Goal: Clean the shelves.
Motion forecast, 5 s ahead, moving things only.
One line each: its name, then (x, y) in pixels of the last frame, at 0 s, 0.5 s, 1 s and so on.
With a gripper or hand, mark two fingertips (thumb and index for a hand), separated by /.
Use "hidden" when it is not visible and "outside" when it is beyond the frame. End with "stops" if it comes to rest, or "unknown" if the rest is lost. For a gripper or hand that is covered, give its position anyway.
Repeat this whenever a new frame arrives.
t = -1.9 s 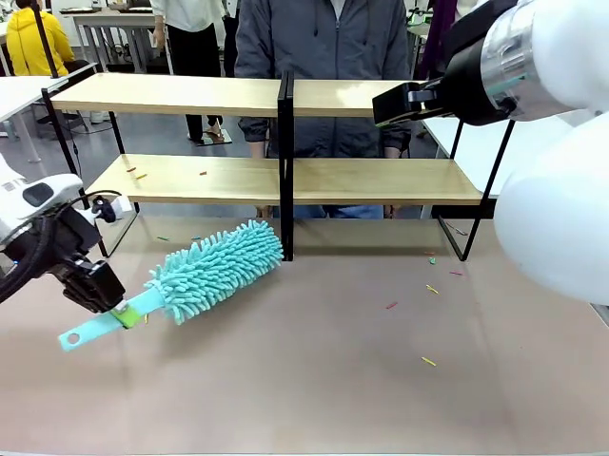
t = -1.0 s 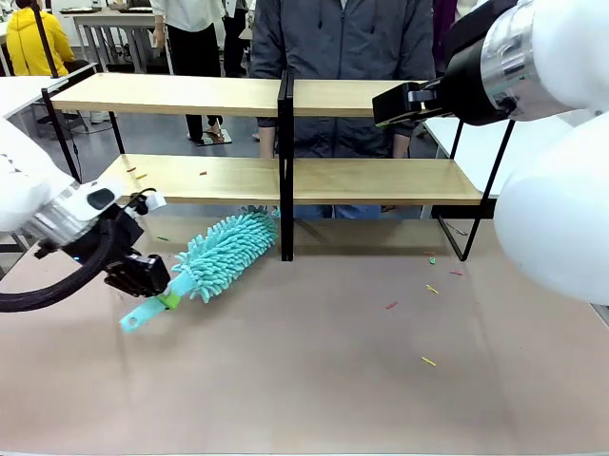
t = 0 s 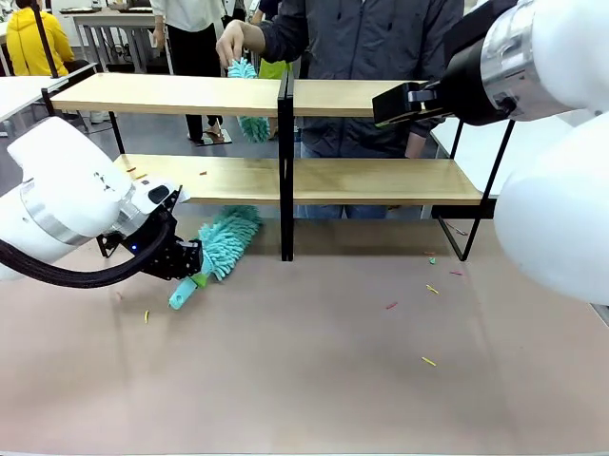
turquoise microfiber duster: (220, 249) (169, 249) (138, 261) (89, 268) (59, 293) (54, 334) (48, 375) (46, 393) (35, 346) (24, 266) hidden
turquoise microfiber duster: (248, 100) (260, 127) (259, 136) (235, 138) (196, 140) (157, 146) (118, 152) (125, 148) (202, 140) (260, 147) hidden
hand on the left: (237, 59)/(226, 66) (251, 80)/(240, 86) (256, 88)/(245, 93) (245, 88)/(234, 94) (222, 93)/(211, 98) (198, 103)/(186, 107) (173, 112)/(162, 116) (183, 116)/(172, 120) (237, 127)/(228, 132) (268, 160)/(261, 166) (266, 198)/(259, 204)
hand on the right: (399, 195)/(390, 207) (396, 195)/(388, 207) (394, 195)/(385, 207) (392, 195)/(383, 208) (392, 196)/(382, 208) (391, 196)/(382, 208) (390, 196)/(381, 208) (390, 196)/(381, 208) (388, 198)/(379, 210) (384, 202)/(378, 213) (381, 207)/(381, 217)
robot's left gripper: (206, 285)/(202, 286) (163, 292)/(157, 294) (135, 298)/(129, 300) (72, 294)/(65, 297) outside outside outside outside outside outside outside

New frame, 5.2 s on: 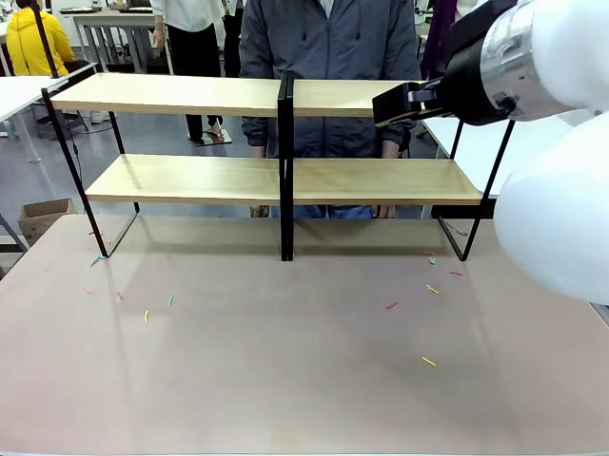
turquoise microfiber duster: hidden hidden hidden (33, 147) (53, 230) (86, 367) (121, 332) (149, 308) (148, 319) stops
turquoise microfiber duster: hidden hidden hidden (291, 215) (295, 215) (302, 215) stops
hand on the left: (265, 213)/(258, 219) (268, 213)/(262, 219) (272, 209)/(268, 215) (279, 188)/(274, 195) (285, 176)/(280, 184) (290, 173)/(285, 181) stops
hand on the right: (380, 209)/(383, 219) (384, 207)/(386, 217) (387, 200)/(383, 211) (389, 200)/(383, 211) (392, 202)/(386, 214) (396, 204)/(391, 217) stops
robot's left gripper: outside outside outside outside outside outside (39, 346)/(44, 341) (46, 328)/(69, 298) (26, 330)/(46, 305) outside outside
robot's right gripper: (440, 113)/(380, 117) (440, 113)/(380, 117) (440, 113)/(380, 117) (484, 144)/(433, 121) (596, 202)/(590, 145) (571, 248)/(567, 194) (477, 305)/(461, 247) (480, 303)/(464, 246) (488, 294)/(474, 235) (542, 246)/(541, 179) (561, 244)/(565, 177)

